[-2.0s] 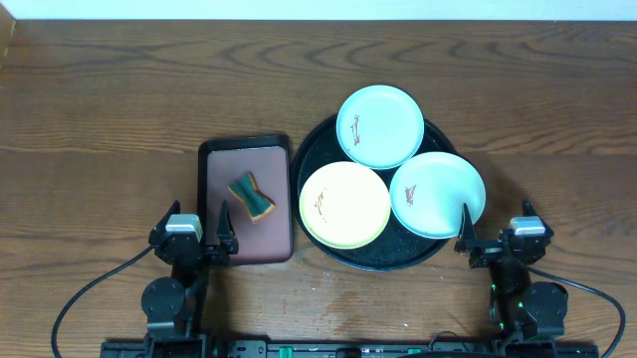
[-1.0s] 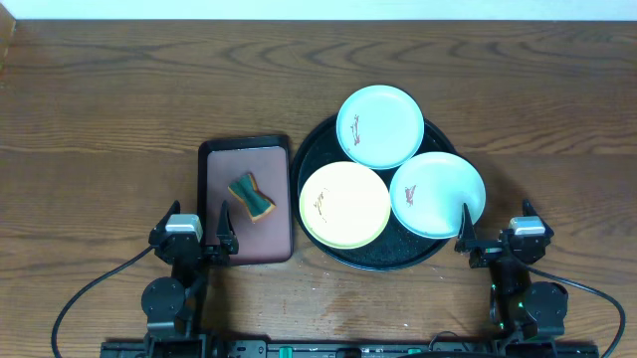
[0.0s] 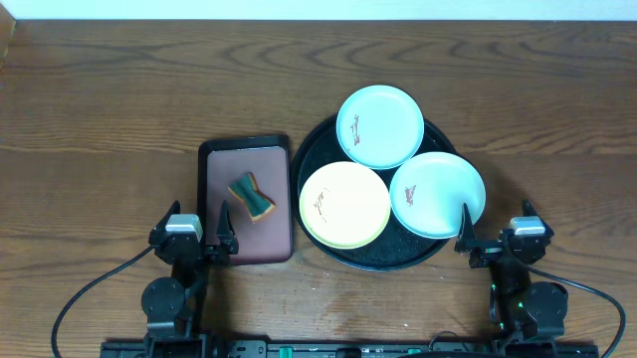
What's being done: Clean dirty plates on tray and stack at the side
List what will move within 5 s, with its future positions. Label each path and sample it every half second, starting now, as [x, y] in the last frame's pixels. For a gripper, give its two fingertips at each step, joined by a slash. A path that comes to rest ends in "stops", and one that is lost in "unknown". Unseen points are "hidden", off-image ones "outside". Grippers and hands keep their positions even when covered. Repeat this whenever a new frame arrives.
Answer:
robot's left gripper: [180, 204]/[225, 203] [221, 196]/[257, 210] [207, 178]/[247, 194] [240, 151]/[272, 154] [207, 181]/[250, 168] [217, 190]/[257, 174] [227, 210]/[259, 187] [246, 219]/[279, 200] [240, 216]/[273, 197] [239, 220]/[270, 199] [244, 218]/[269, 202]

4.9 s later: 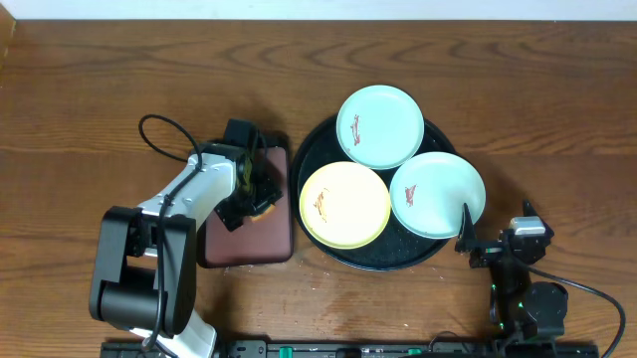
robot's left gripper: [242, 220]/[270, 201] [252, 213]/[262, 206] [251, 210]/[268, 199] [237, 200]/[257, 187] [233, 198]/[256, 184] [231, 183]/[243, 176] [221, 197]/[253, 177] [250, 199]/[252, 198] [240, 220]/[271, 200] [256, 209]/[264, 204] [232, 197]/[254, 183]

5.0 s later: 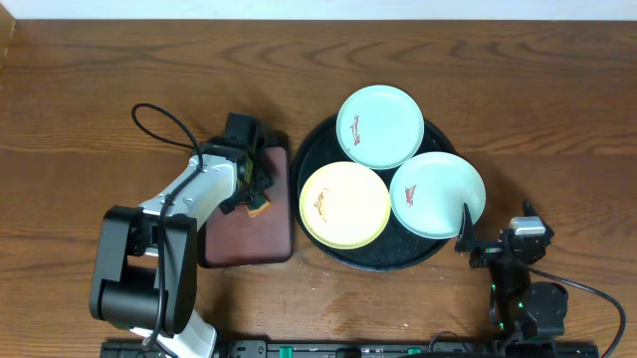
green and yellow sponge: [249, 194] [249, 194] [252, 193] [246, 171] [228, 167] [238, 166] [248, 164] [227, 144] [233, 149] [236, 169] [235, 154]
robot's left gripper: [232, 197]/[254, 183] [235, 200]/[260, 184] [253, 194]/[254, 193] [244, 167]/[246, 166] [234, 159]/[236, 158] [221, 142]/[223, 141] [247, 164]/[248, 163] [229, 142]/[229, 141] [235, 149]/[235, 148] [236, 167]/[237, 166] [230, 136]/[232, 136]

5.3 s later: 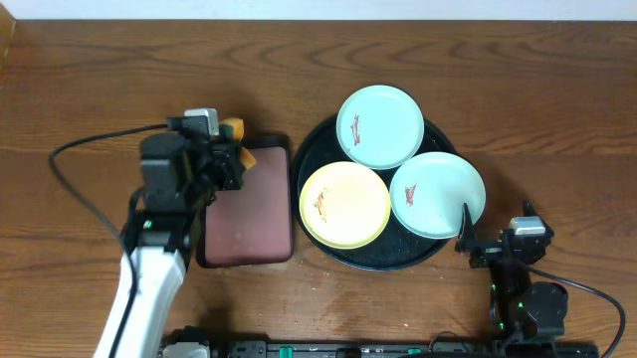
green and yellow sponge: [235, 145] [234, 156] [224, 149] [221, 140] [232, 168] [221, 140] [236, 170] [227, 171] [232, 134] [326, 163] [348, 187]
robot's left gripper: [234, 144]/[236, 144] [232, 152]/[234, 151] [225, 160]/[227, 160] [216, 136]/[218, 136] [229, 167]/[231, 167] [226, 161]/[228, 160] [220, 139]/[222, 139] [221, 139]/[224, 139] [231, 127]/[233, 127] [322, 171]/[324, 170] [352, 187]/[354, 186]

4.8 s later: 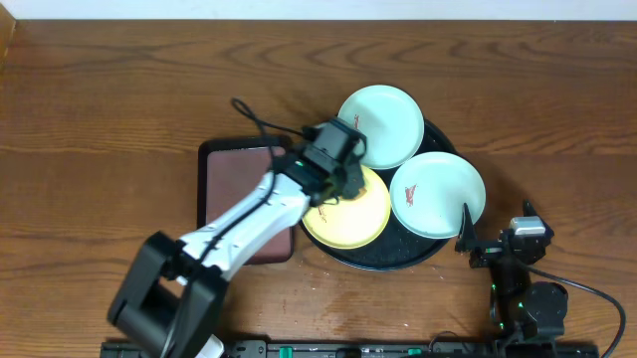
green and yellow sponge: [350, 180] [345, 197] [345, 197] [344, 197] [344, 197] [344, 197] [344, 197] [344, 197] [345, 196] [347, 195] [352, 197]
robot's left gripper: [347, 176]/[348, 176] [343, 196]/[345, 195] [341, 197]/[343, 196] [340, 197]/[342, 196] [341, 196]/[343, 195] [341, 196]/[343, 195] [341, 196]/[343, 195] [341, 196]/[343, 195] [341, 196]/[343, 195] [342, 195]/[344, 194] [352, 193]/[354, 193]
robot's right gripper: [465, 205]/[521, 202] [455, 203]/[507, 193] [448, 197]/[503, 178] [422, 131]/[445, 120] [385, 159]/[394, 155] [372, 175]/[381, 171] [374, 178]/[383, 174] [373, 181]/[381, 176] [376, 182]/[383, 178] [377, 183]/[377, 183] [377, 183]/[377, 183]

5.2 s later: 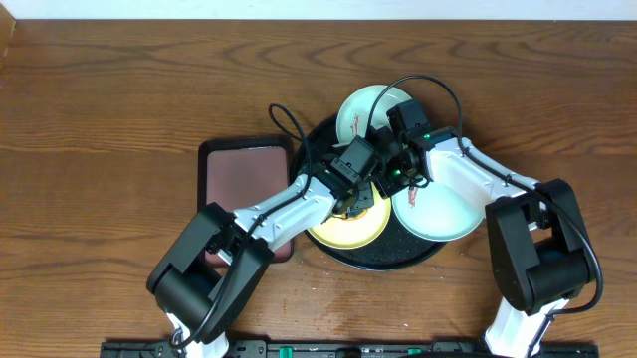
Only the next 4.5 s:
green and yellow sponge: [354, 200] [352, 200] [350, 201] [348, 201] [346, 201] [343, 201] [343, 200] [348, 199] [344, 198] [327, 198]
robot's left gripper: [345, 198]/[362, 194] [345, 195]/[357, 193] [349, 194]/[350, 193] [332, 198]/[334, 197] [300, 191]/[302, 190] [338, 188]/[340, 188] [320, 197]/[322, 197] [315, 197]/[317, 197] [340, 200]/[342, 200] [300, 199]/[301, 199]

